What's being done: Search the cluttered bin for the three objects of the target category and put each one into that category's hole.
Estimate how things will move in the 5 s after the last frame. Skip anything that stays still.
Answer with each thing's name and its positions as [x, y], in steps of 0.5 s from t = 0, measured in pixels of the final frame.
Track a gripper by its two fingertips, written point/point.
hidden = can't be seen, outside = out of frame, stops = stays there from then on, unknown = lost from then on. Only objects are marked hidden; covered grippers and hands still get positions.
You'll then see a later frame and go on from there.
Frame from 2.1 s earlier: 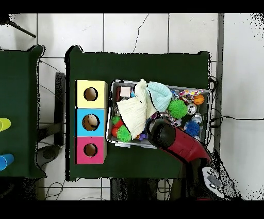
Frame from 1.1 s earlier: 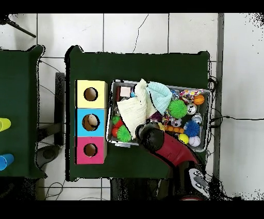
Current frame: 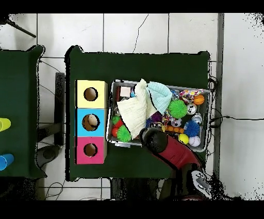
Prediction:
gripper: [158, 127]/[158, 135] [160, 127]/[160, 135] [164, 128]/[164, 136] [167, 130]/[167, 138] [163, 128]/[163, 136] [161, 128]/[161, 136] [161, 128]/[161, 136] [163, 131]/[163, 131] [162, 130]/[162, 130] [159, 131]/[159, 131] [163, 126]/[163, 126]

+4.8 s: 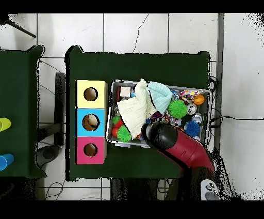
small yellow plush toy: hidden hidden [142, 133] [137, 137] [127, 144] [115, 151] [100, 155] [95, 150] [93, 146] [91, 147] [91, 149]
gripper: [161, 127]/[161, 127] [162, 128]/[162, 128] [150, 134]/[150, 134] [141, 143]/[141, 143] [132, 150]/[132, 150] [119, 154]/[119, 154] [103, 159]/[103, 159] [100, 151]/[100, 151] [95, 148]/[95, 148] [93, 152]/[93, 152] [95, 160]/[95, 160]

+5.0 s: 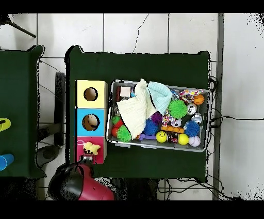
gripper: [95, 160]/[95, 160] [95, 159]/[95, 168] [93, 166]/[94, 175] [92, 180]/[93, 190] [96, 170]/[97, 174] [98, 162]/[98, 162] [104, 152]/[104, 152] [111, 133]/[111, 133] [105, 137]/[105, 137] [91, 152]/[91, 152] [94, 152]/[94, 152]

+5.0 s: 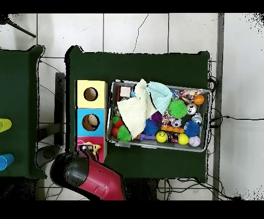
small yellow plush toy: [91, 149] [91, 149] [91, 149] [91, 149] [91, 149] hidden hidden [88, 155] stops
gripper: [93, 153]/[93, 153] [100, 147]/[100, 147] [97, 146]/[97, 146] [95, 145]/[95, 145] [96, 142]/[96, 142] [98, 137]/[98, 137] [97, 138]/[97, 138] [90, 151]/[90, 151] [86, 156]/[86, 156] [86, 156]/[86, 156] [89, 156]/[89, 156]

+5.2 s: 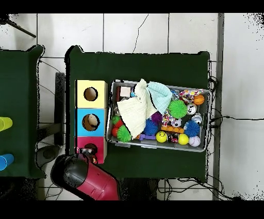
small yellow plush toy: [89, 156] hidden hidden hidden [92, 150] stops
gripper: [91, 156]/[91, 156] [98, 148]/[98, 148] [100, 141]/[100, 141] [117, 137]/[117, 137] [155, 131]/[155, 131] [167, 127]/[167, 127] [167, 122]/[167, 122] [170, 115]/[170, 115] [169, 107]/[169, 107] [173, 107]/[173, 107] [177, 110]/[177, 110]

